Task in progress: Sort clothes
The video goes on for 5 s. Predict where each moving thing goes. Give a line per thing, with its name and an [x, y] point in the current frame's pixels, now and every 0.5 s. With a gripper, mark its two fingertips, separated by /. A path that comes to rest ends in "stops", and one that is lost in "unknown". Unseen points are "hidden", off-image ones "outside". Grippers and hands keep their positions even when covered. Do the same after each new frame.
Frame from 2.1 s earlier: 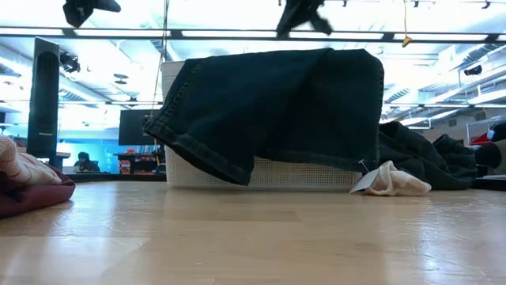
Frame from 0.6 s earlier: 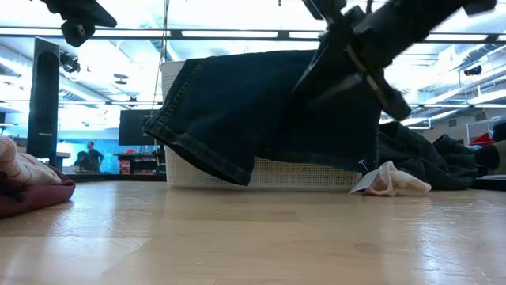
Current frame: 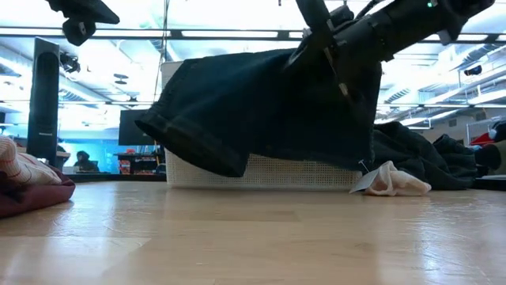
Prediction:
dark blue jeans: [270, 106] [264, 86] [261, 78] [263, 106] [263, 108] [263, 108] [261, 109] [258, 103] [259, 91] [264, 86] [275, 102]
white perforated laundry basket: [264, 123] [263, 123] [263, 123] [263, 123] [263, 123] [263, 123] [262, 123] [259, 122] [254, 122] stops
robot's right gripper: [269, 74]/[280, 94] [249, 8]/[249, 10] outside [266, 17]/[266, 17] outside/[302, 0] [291, 38]/[302, 50] [264, 89]/[281, 115] [214, 81]/[218, 88] [198, 4]/[199, 4] [224, 0]/[224, 0] [257, 80]/[257, 80]

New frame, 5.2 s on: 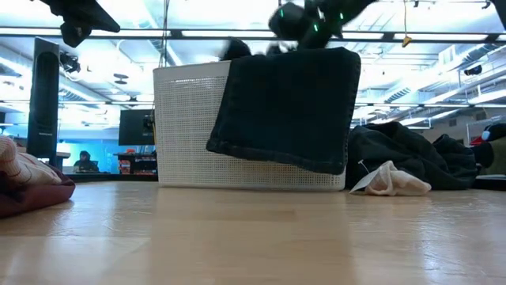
dark blue jeans: [278, 108] [293, 111] [298, 110] [298, 110] [298, 110] [298, 110] [298, 110] [298, 110] [298, 110] [289, 108] [288, 91]
white perforated laundry basket: [253, 122] [266, 123] [269, 124] [269, 124] [269, 124] [269, 124] [269, 124] [269, 124] [269, 124] [260, 123] [260, 123]
robot's left gripper: [119, 30]/[119, 30] [120, 36]/[120, 36] [119, 36]/[119, 36] [118, 37]/[118, 37] [113, 42]/[113, 41] stops
robot's right gripper: [268, 110]/[268, 110] [291, 134]/[291, 134] [274, 92]/[279, 97] [292, 40]/[301, 50] outside [388, 53]/[405, 64] [393, 113]/[407, 120] [383, 114]/[387, 123] [364, 121]/[369, 129] [352, 103]/[352, 104] [335, 34]/[335, 34]

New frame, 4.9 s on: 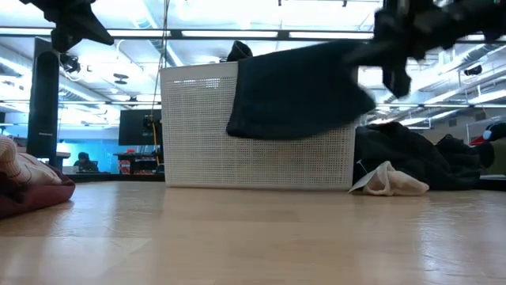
dark blue jeans: [290, 95] [279, 76] [267, 90] [270, 100] [274, 109] [276, 109] [276, 109] [276, 109] [276, 109] [264, 113] [252, 115]
white perforated laundry basket: [260, 123] [260, 123] [260, 123] [262, 123] [264, 123] [266, 123] [266, 123] [266, 123] [266, 123] [256, 125] [244, 126]
robot's right gripper: [342, 57]/[342, 58] outside [244, 19]/[244, 20] [234, 98]/[234, 98] [250, 140]/[251, 140] [254, 82]/[259, 86] [295, 35]/[303, 45] [360, 38]/[370, 45] [388, 82]/[391, 83] [344, 97]/[344, 97] [340, 116]/[340, 116]

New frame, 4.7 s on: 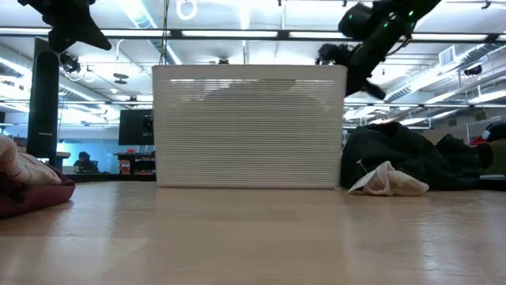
dark green garment: [406, 158] [406, 158] [406, 158] [406, 158] [406, 159] [406, 158] [406, 158] [406, 158] [406, 158] [405, 149] [400, 124]
robot's right gripper: [326, 101]/[326, 101] [347, 102]/[347, 102] [390, 98]/[396, 100] [384, 121]/[393, 121] [391, 147]/[391, 147] [393, 101]/[393, 101] [395, 82]/[397, 83] [380, 116]/[387, 117] [382, 144]/[386, 142] [390, 143]/[390, 143] [409, 79]/[409, 79]

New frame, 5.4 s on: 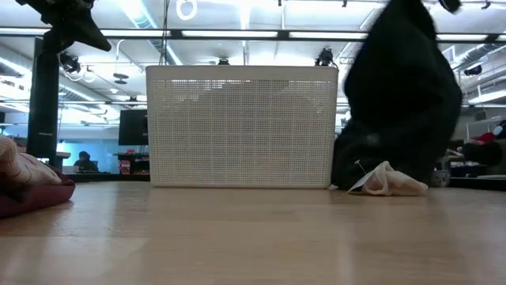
dark green garment: [396, 105] [349, 55] [287, 22] [261, 35] [244, 59] [235, 85] [239, 90] [241, 88] stops
robot's left gripper: [110, 49]/[110, 49] [110, 49]/[110, 49] [107, 52]/[107, 52] [98, 58]/[98, 58] [97, 60]/[97, 60] [94, 61]/[94, 61] [87, 65]/[88, 65] [88, 65]/[88, 65] [88, 65]/[88, 65] [82, 52]/[82, 52] [73, 23]/[73, 23]
robot's right gripper: [388, 6]/[388, 6] outside outside outside [238, 12]/[238, 12] [223, 120]/[223, 120] [223, 135]/[225, 136] [233, 67]/[244, 76] [287, 24]/[299, 33] [339, 22]/[355, 28] [375, 78]/[392, 84]

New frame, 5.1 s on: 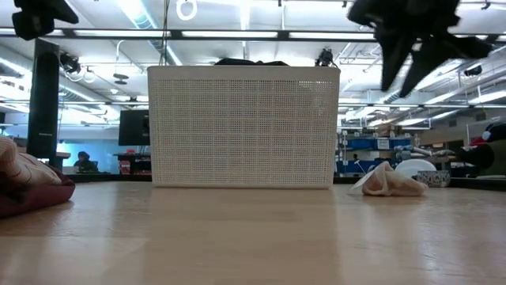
dark green garment: [241, 86] [241, 86] [241, 86] [241, 86] [241, 86] [241, 86] [241, 86] [241, 86] [241, 86] [241, 86] [245, 97]
cream sock with tag: [391, 181] [391, 181] [391, 181] [391, 181] [391, 182] [391, 183] [392, 185] [345, 89] [266, 5] [236, 59] hidden
robot's left gripper: [76, 21]/[76, 21] [118, 31]/[118, 31] [154, 6]/[154, 6] outside [101, 9]/[101, 9] [101, 4]/[101, 4] [101, 4]/[101, 4] [96, 15]/[96, 15] [93, 23]/[93, 23] [87, 33]/[87, 33] [80, 25]/[80, 25]
robot's right gripper: [382, 88]/[398, 94] [398, 88]/[411, 96] [393, 86]/[403, 94] [404, 98]/[413, 105] [383, 116]/[391, 126] [380, 161]/[387, 167] [390, 190]/[390, 190] [337, 63]/[337, 63] outside [232, 48]/[232, 48] [229, 146]/[230, 146]

